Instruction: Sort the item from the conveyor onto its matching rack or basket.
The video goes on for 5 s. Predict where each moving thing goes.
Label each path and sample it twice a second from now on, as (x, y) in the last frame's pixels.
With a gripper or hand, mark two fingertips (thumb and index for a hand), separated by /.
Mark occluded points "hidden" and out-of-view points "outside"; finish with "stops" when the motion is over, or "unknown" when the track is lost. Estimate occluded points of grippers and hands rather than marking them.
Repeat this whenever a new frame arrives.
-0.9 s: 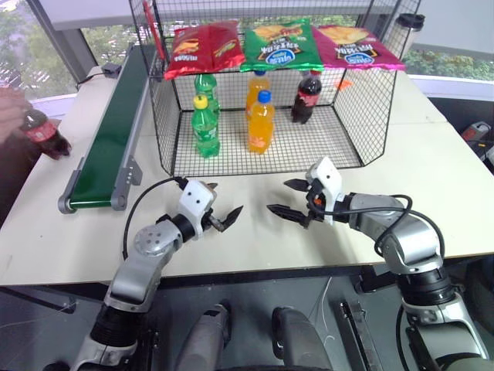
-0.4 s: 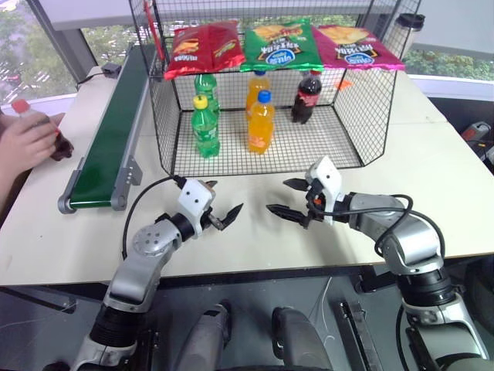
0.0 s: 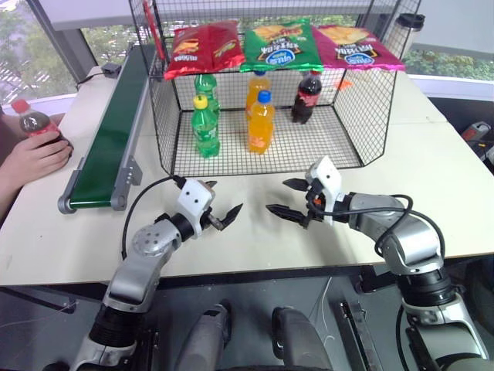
cola bottle with red cap: (43, 131) (43, 131) (113, 41) (117, 58) (113, 76) (105, 97) (92, 126) (76, 156) (86, 158) (174, 164) (230, 182)
left gripper: (218, 182)/(243, 203) (218, 182)/(243, 203) (217, 182)/(242, 203) (215, 181)/(240, 203) (161, 166)/(194, 183) (69, 170)/(111, 174) (64, 172)/(107, 172) (68, 169)/(112, 168) (85, 166)/(126, 166) (172, 170)/(204, 183) (225, 185)/(251, 204)
right gripper: (282, 182)/(266, 206) (282, 182)/(266, 206) (282, 183)/(266, 206) (278, 184)/(263, 209) (267, 181)/(255, 211) (253, 177)/(242, 211) (251, 178)/(241, 211) (252, 177)/(241, 210) (253, 176)/(242, 210) (256, 174)/(245, 206) (261, 168)/(248, 200)
human hand: (40, 133)/(59, 133) (42, 133)/(61, 134) (104, 40)/(127, 38) outside outside outside outside outside outside outside outside

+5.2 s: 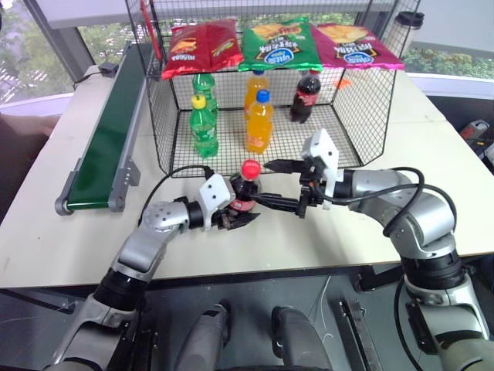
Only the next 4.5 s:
cola bottle with red cap: (244, 192) (255, 198) (258, 196) (260, 193) (273, 178) (292, 155) (311, 133) (317, 124) stops
left gripper: (238, 195)/(261, 213) (249, 201)/(271, 220) (250, 197)/(274, 218) (244, 186)/(269, 215) (226, 183)/(247, 209) (222, 179)/(246, 201) (218, 175)/(245, 193) stops
right gripper: (263, 165)/(249, 196) (255, 163)/(244, 193) (253, 168)/(244, 183) (256, 165)/(248, 181) (273, 149)/(264, 162) (293, 128)/(285, 139) (314, 106)/(306, 117) (323, 94)/(311, 107) (333, 87)/(315, 103) (322, 136)/(302, 154)

